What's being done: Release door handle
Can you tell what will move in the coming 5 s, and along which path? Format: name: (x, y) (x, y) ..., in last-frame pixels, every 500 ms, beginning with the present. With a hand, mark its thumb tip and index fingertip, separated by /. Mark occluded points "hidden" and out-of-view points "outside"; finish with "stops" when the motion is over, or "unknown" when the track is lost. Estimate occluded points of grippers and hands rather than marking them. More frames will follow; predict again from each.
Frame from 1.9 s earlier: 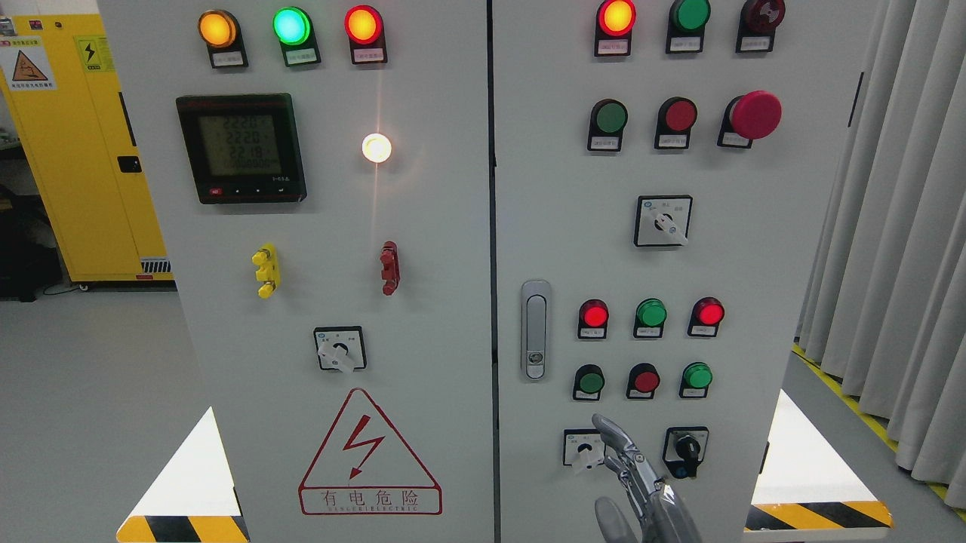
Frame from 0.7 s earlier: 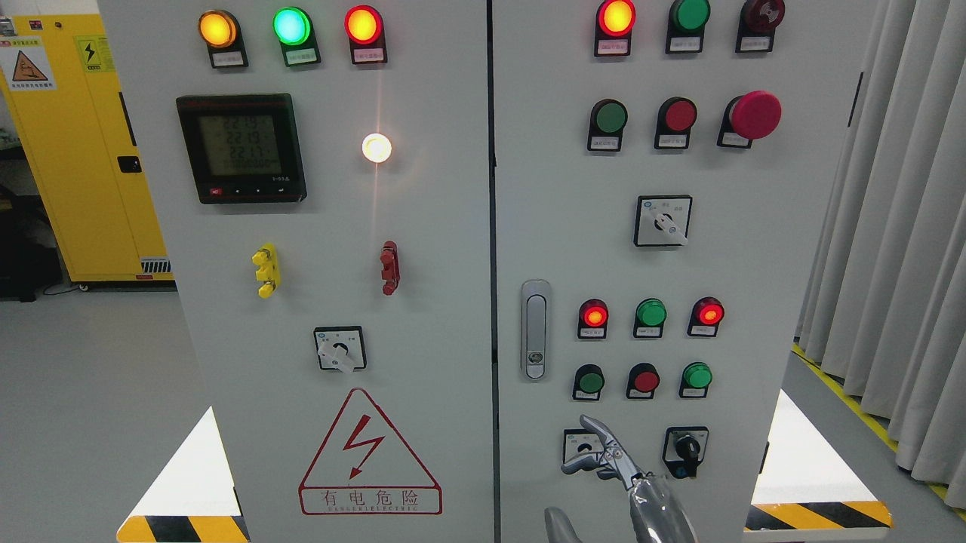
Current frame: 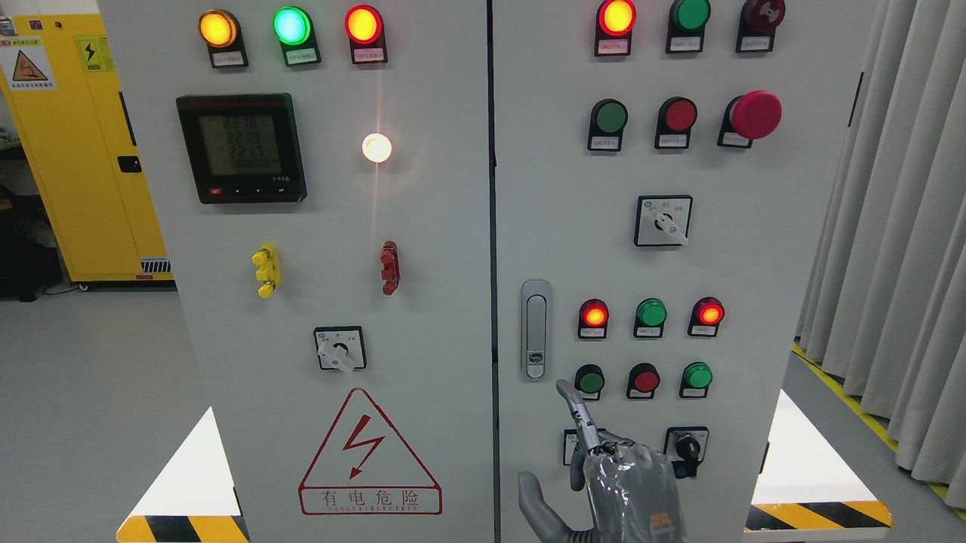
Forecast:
grey robot hand: (525, 475)/(560, 383) (503, 456)/(530, 368) (500, 445)/(522, 362) (509, 439)/(533, 357) (510, 434)/(533, 356) (513, 433)/(534, 354) (513, 435)/(534, 354) (513, 437)/(534, 355) (514, 439)/(534, 357) stops

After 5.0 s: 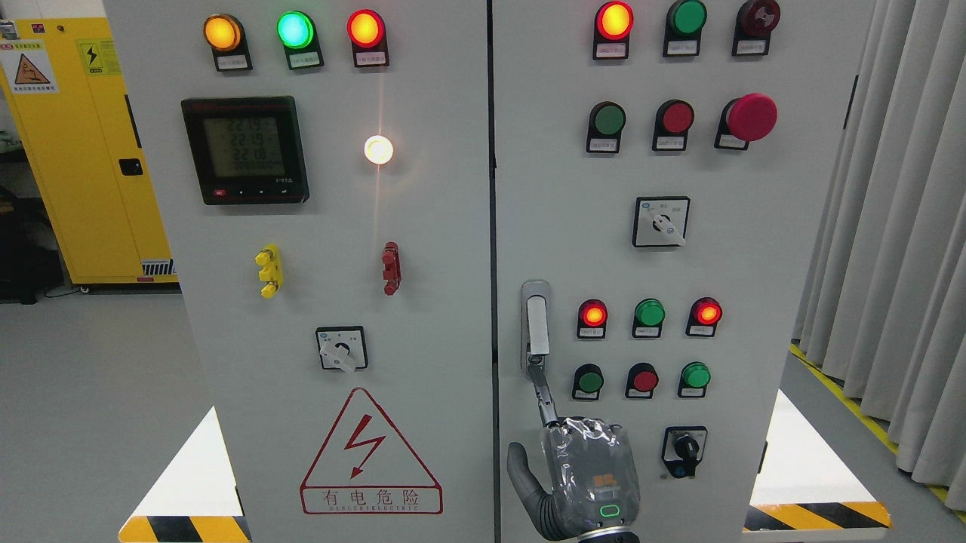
grey robot hand: (515, 445)/(534, 362) (515, 448)/(533, 370) (517, 445)/(534, 370) (524, 446)/(537, 382) (531, 448)/(540, 398) (523, 462)/(545, 426) (511, 451)/(550, 432) (512, 422)/(561, 420) (514, 394)/(570, 409) (515, 373)/(573, 397) (512, 360)/(571, 385)

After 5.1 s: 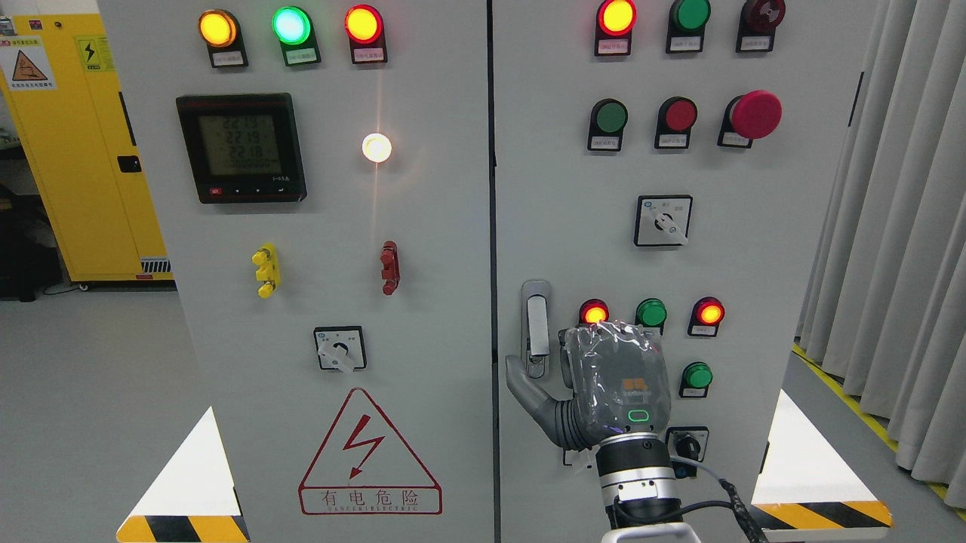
grey robot hand: (512, 357)/(571, 383) (513, 350)/(571, 376) (515, 347)/(571, 374) (517, 348)/(572, 375) (520, 348)/(573, 375) (524, 348)/(575, 377) (527, 347)/(577, 378) (531, 347)/(580, 380) stops

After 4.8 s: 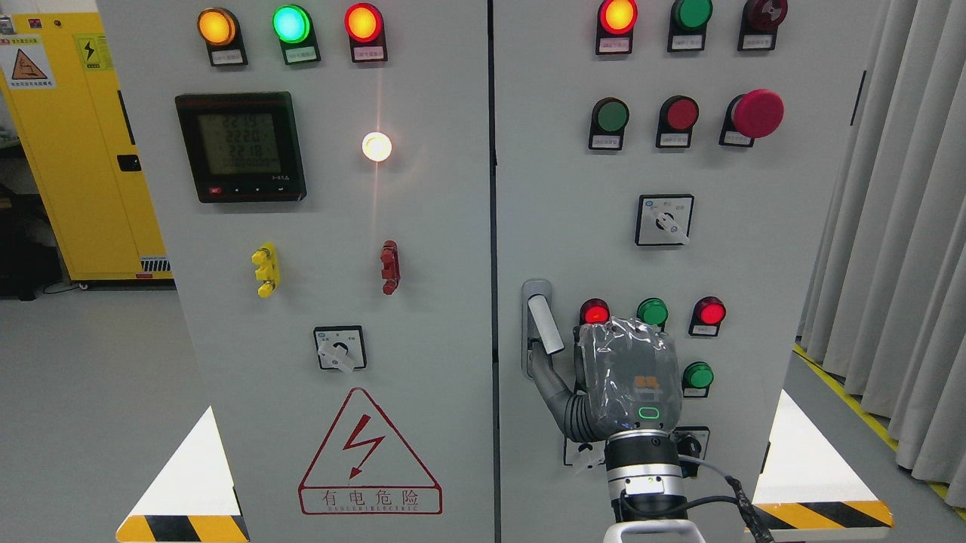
grey robot hand: (536, 344)/(583, 380) (536, 344)/(584, 379) (536, 345)/(586, 378) (536, 346)/(589, 377) (539, 348)/(593, 377) (545, 347)/(597, 375) (550, 345)/(600, 374) (554, 342)/(603, 373) stops

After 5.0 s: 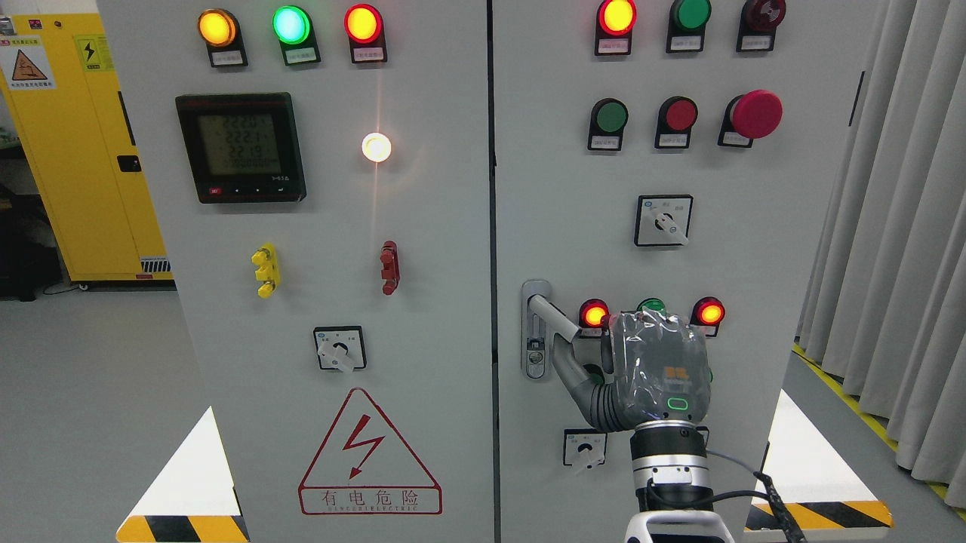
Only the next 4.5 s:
grey robot hand: (558, 336)/(608, 370) (562, 333)/(612, 366) (565, 329)/(615, 361) (568, 326)/(618, 357) (570, 324)/(620, 354) (571, 331)/(620, 363) (571, 350)/(618, 378) (582, 370)/(622, 367) (611, 372)/(649, 320) (626, 373)/(673, 284)

